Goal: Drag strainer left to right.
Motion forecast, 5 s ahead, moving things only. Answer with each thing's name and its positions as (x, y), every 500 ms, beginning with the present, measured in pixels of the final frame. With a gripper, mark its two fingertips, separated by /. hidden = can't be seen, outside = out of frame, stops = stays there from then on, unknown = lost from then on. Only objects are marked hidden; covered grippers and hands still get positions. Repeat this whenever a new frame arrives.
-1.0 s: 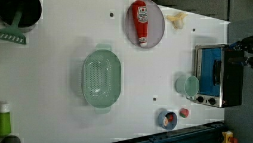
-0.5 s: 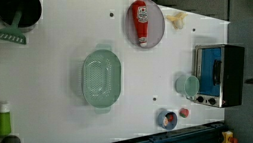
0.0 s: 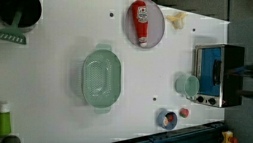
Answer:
green oval strainer: (101, 79) (101, 79) (101, 79) (101, 79) (106, 79) (107, 79) (113, 78) (122, 77) (132, 76) (145, 77) (155, 77)
black robot gripper: (225, 72)/(236, 92) (165, 79)/(175, 100) (108, 84)/(118, 106) (94, 75)/(100, 95) (108, 72)/(110, 91) (109, 69)/(110, 87) (116, 68)/(117, 86) (126, 68)/(126, 85) (136, 68)/(136, 85) (148, 69)/(149, 86) (157, 70)/(158, 86)

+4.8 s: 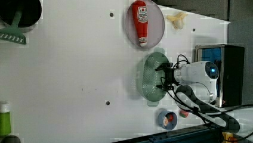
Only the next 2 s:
green oval strainer: (153, 77) (159, 77) (164, 77) stops
black robot gripper: (155, 70)/(156, 86) (161, 70)/(162, 85) (167, 69)/(168, 85) (186, 68)/(191, 86) (238, 66)/(242, 85)

